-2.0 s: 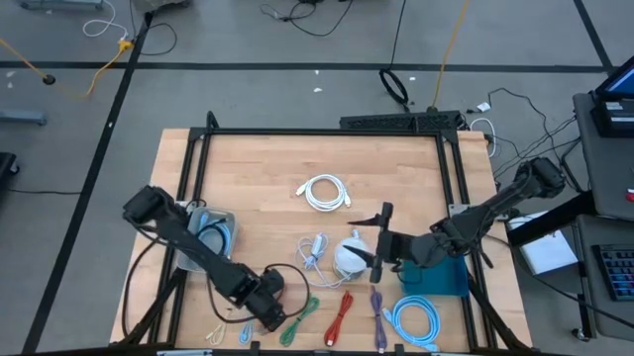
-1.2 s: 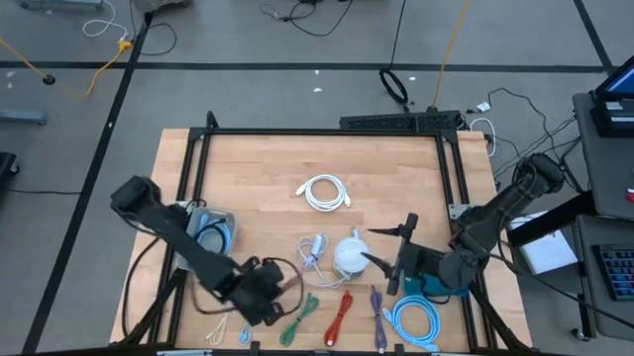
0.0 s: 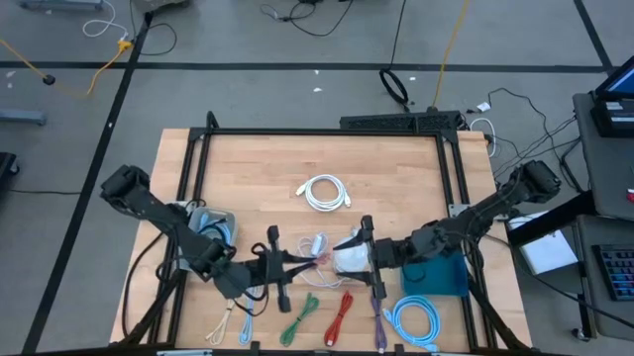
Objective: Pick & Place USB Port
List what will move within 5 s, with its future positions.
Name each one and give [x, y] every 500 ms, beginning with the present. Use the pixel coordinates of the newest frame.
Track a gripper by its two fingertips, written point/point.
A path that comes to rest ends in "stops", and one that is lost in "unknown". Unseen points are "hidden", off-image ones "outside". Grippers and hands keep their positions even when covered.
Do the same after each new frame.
maroon bundled cable: [313, 260] [327, 259] [347, 254] [379, 242] [410, 229] [409, 196] [407, 163] [401, 190] hidden hidden hidden
robot's left gripper: [318, 261]/[318, 261] [327, 258]/[327, 258] [337, 262]/[337, 262] [317, 270]/[317, 278] [287, 271]/[288, 282] [283, 269]/[285, 280] [284, 259]/[287, 270] [283, 258]/[286, 268] [279, 256]/[282, 266] [279, 261]/[282, 270] [278, 265]/[280, 275]
robot's right gripper: [336, 273]/[332, 250] [335, 272]/[332, 249] [335, 268]/[333, 253] [348, 233]/[349, 232] [406, 226]/[406, 225] [413, 218]/[414, 217] [411, 164]/[412, 162] [391, 197]/[391, 196] [419, 231]/[420, 230] [435, 266]/[435, 265] [431, 272]/[432, 269]

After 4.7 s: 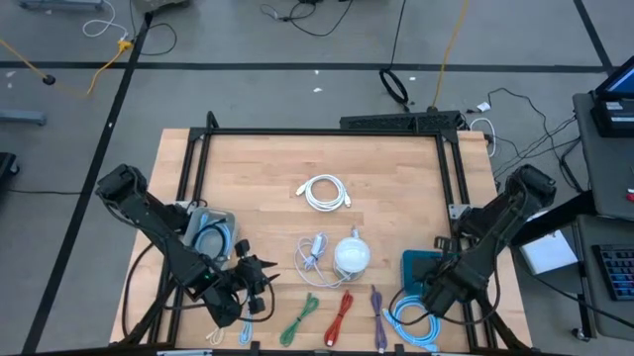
cream bundled cable: [224, 316] [224, 316] [224, 316] [224, 316] hidden hidden [265, 295] [285, 263] [313, 265] [335, 267] [339, 265]
robot's left gripper: [278, 264]/[281, 274] [278, 265]/[281, 274] [277, 262]/[279, 272] [223, 294]/[229, 300] [220, 323]/[226, 330] [224, 322]/[225, 322] [266, 306]/[266, 306] [291, 263]/[291, 263] [324, 266]/[324, 266] [338, 265]/[338, 265] [342, 266]/[342, 266]
robot's right gripper: [432, 270]/[432, 269] [430, 275]/[433, 266] [419, 271]/[423, 258] [408, 270]/[411, 257] [404, 273]/[406, 259] [396, 285]/[396, 271] [372, 295]/[371, 278] [357, 278]/[354, 259] [348, 268]/[343, 252] [348, 268]/[343, 251] [346, 262]/[345, 259]

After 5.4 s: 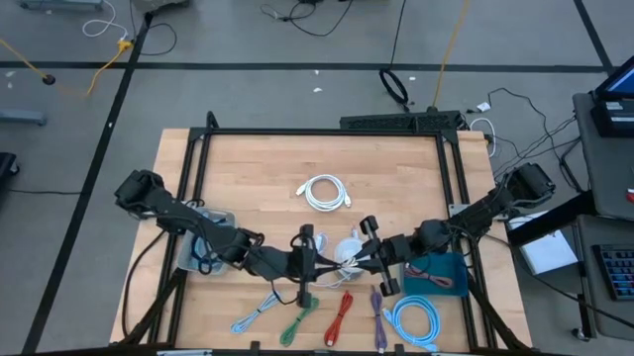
cream bundled cable: [343, 265] [349, 254] [378, 242] [400, 238] hidden [430, 273] stops
robot's left gripper: [341, 267]/[341, 268] [311, 282]/[310, 300] [292, 282]/[293, 300] [291, 276]/[292, 294] [287, 272]/[290, 289] [286, 268]/[290, 285] [286, 270]/[289, 286] [286, 269]/[289, 286] [271, 284]/[273, 299] [245, 308]/[250, 322] [246, 307]/[250, 318]
robot's right gripper: [346, 264]/[345, 263] [348, 254]/[348, 254] [382, 240]/[382, 240] [409, 218]/[409, 218] [434, 242]/[434, 242] [430, 266]/[430, 266] [430, 269]/[430, 268] [430, 269]/[431, 264] [382, 251]/[382, 244] [377, 249]/[377, 242] [376, 250]/[377, 244]

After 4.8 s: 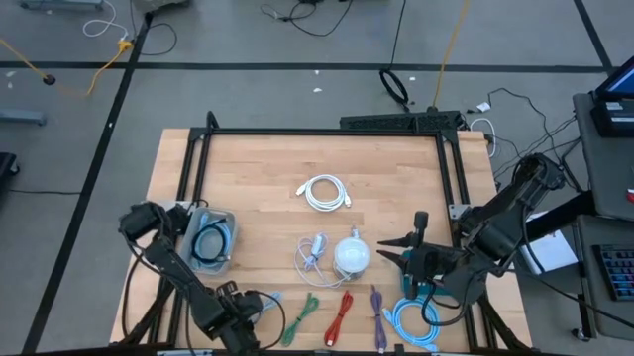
light blue bundled cable: [257, 311] [267, 293] [276, 252] [307, 247] [338, 236] [370, 223] [389, 216] hidden hidden hidden hidden
robot's left gripper: [244, 306]/[249, 320] [260, 296]/[261, 296] [277, 251]/[277, 251] [313, 245]/[313, 245] [326, 239]/[326, 239] [313, 266]/[313, 270] [288, 271]/[289, 276] [283, 269]/[284, 274] stops
robot's right gripper: [376, 250]/[377, 244] [373, 251]/[375, 245] [353, 253]/[354, 246] [336, 252]/[333, 236] [335, 254]/[331, 234] [339, 236]/[339, 236] [394, 227]/[394, 226] [421, 275]/[421, 275] [439, 279]/[439, 279] [435, 277]/[436, 270] [431, 275]/[433, 265]

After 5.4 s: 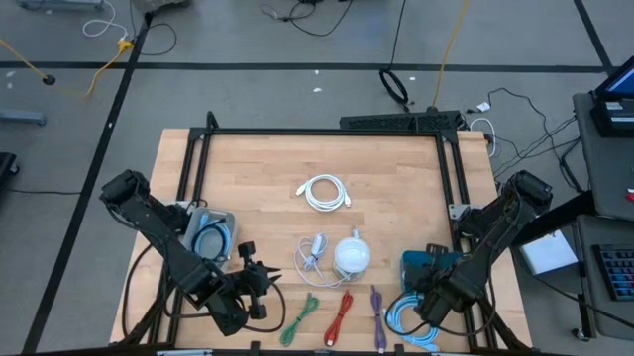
white coiled cable: [325, 193] [325, 193] [325, 193] [325, 193] [325, 193] [325, 193] [318, 187] [279, 183] [235, 213] [239, 235] [259, 223]
robot's left gripper: [281, 270]/[282, 275] [280, 270]/[281, 275] [276, 242]/[278, 246] [285, 164]/[289, 167] [306, 161]/[310, 165] [311, 175]/[320, 188] [310, 179]/[311, 181] [268, 158]/[270, 159] [214, 201]/[216, 202] [215, 228]/[217, 229] [251, 204]/[253, 205]
robot's right gripper: [421, 275]/[421, 275] [423, 267]/[423, 267] [394, 271]/[394, 271] [385, 252]/[385, 252] [382, 250]/[382, 250] [378, 245]/[378, 245] [378, 245]/[378, 245] [377, 247]/[377, 247] [371, 242]/[371, 242] [369, 233]/[369, 233] [355, 200]/[355, 200]

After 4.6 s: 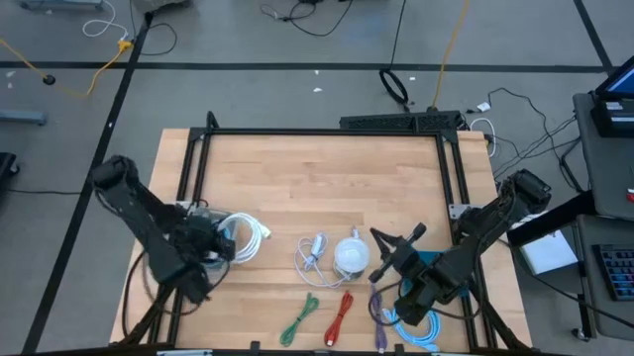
white coiled cable: [240, 237] [264, 220] [288, 203] [297, 193] [292, 197] [294, 206] [300, 210] [312, 211] [332, 217] [340, 233] [338, 239]
robot's left gripper: [219, 226]/[221, 227] [257, 197]/[259, 198] [274, 181]/[276, 182] [275, 169]/[277, 170] [271, 176]/[274, 177] [273, 187]/[275, 189] [277, 189]/[280, 191] [280, 212]/[284, 216] [275, 221]/[279, 226] [315, 219]/[316, 227] [317, 211]/[319, 234]
robot's right gripper: [369, 228]/[369, 228] [344, 201]/[344, 201] [322, 206]/[323, 202] [309, 238]/[310, 216] [307, 238]/[310, 213] [307, 226]/[311, 203] [307, 225]/[310, 205] [313, 214]/[314, 213] [349, 213]/[349, 212] [345, 234]/[345, 233] [340, 232]/[340, 232]

